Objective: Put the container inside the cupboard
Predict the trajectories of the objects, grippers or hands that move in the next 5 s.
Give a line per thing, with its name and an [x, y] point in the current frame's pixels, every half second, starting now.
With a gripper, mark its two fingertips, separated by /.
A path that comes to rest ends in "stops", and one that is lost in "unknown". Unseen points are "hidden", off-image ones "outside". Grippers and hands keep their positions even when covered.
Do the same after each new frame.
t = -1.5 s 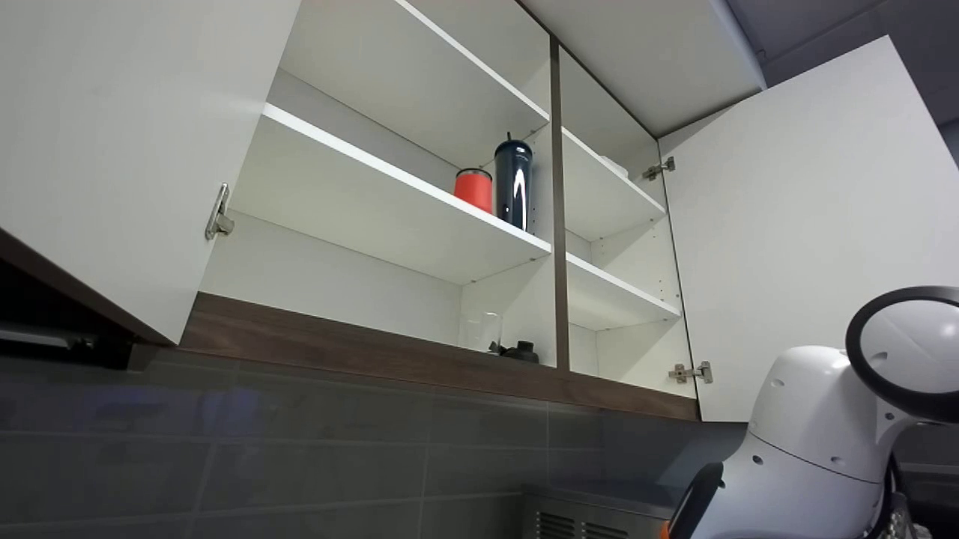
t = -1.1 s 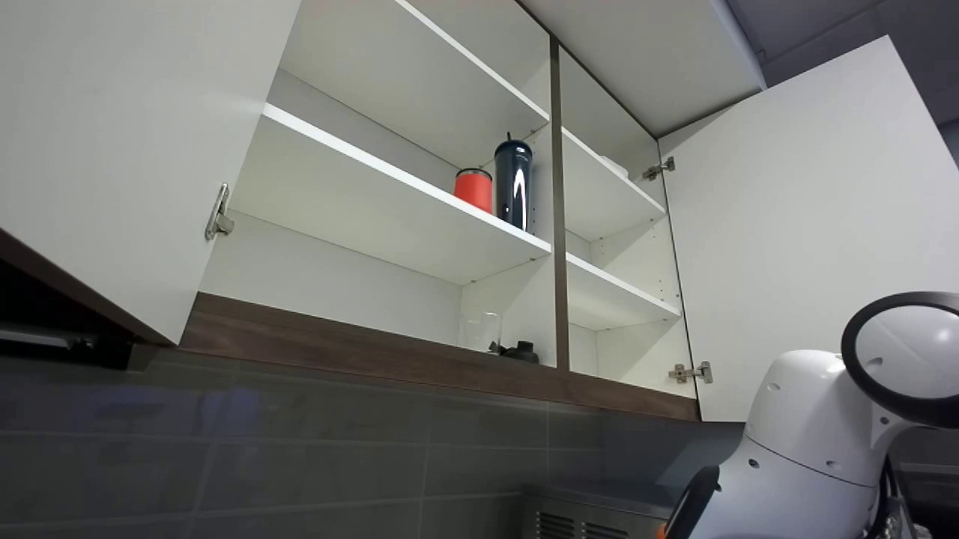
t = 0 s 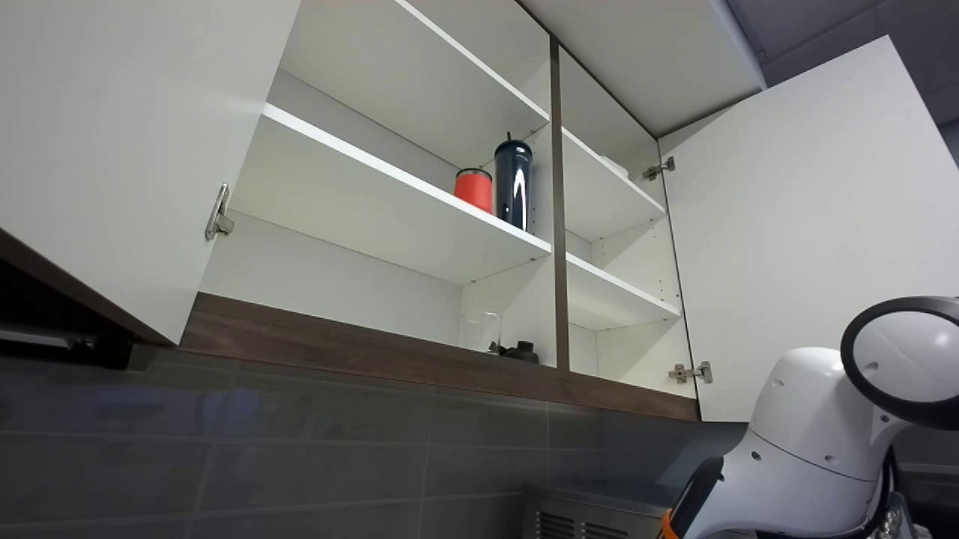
white clamshell takeout container: hidden hidden hidden hidden hidden hidden [505, 536] [503, 460] [491, 395] [475, 344] [457, 324]
gripper: outside outside outside outside outside outside outside/[597, 538] [590, 453]/[589, 449] [571, 396]/[570, 392] [557, 356]/[556, 351] [555, 356]/[555, 352]

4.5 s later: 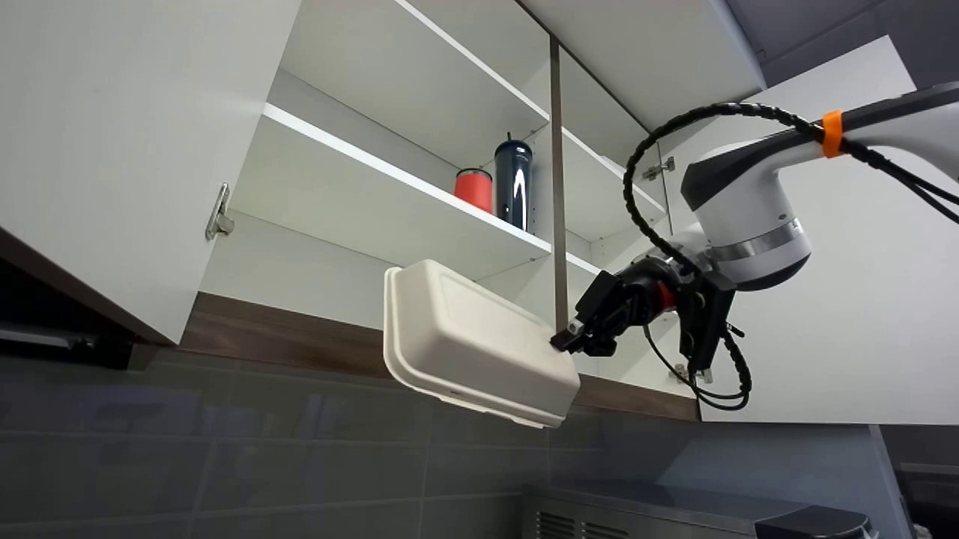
white clamshell takeout container: [477, 346] [458, 325] [440, 304] [421, 285] [394, 289] [390, 287] [385, 284] [366, 284] [354, 298] stops
gripper: [557, 356]/[557, 352] [555, 357]/[555, 353] [537, 302]/[536, 297] [506, 285]/[503, 280] [477, 286]/[475, 281] [478, 289]/[475, 285] [464, 274]/[461, 270] [443, 272]/[439, 268] [434, 284]/[424, 272] [442, 295]/[411, 259] [462, 282]/[425, 239]

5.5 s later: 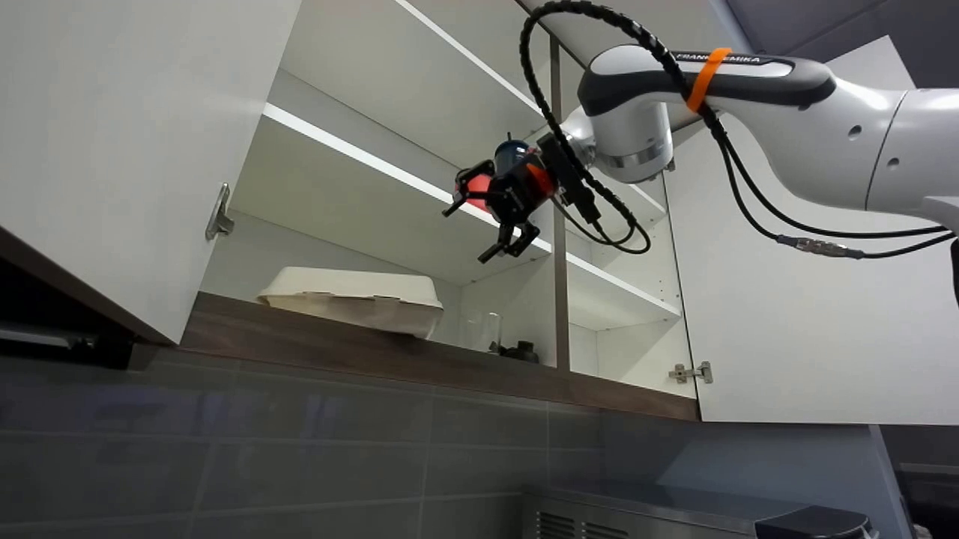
gripper: [479, 262]/[445, 220] [482, 267]/[453, 220] [478, 289]/[460, 256] [435, 289]/[434, 285] [417, 284]/[416, 283] [420, 283]/[419, 283] [422, 290]/[422, 289] [434, 297]/[434, 296] [469, 289]/[457, 274] [566, 285]/[535, 256] [610, 285]/[581, 253]

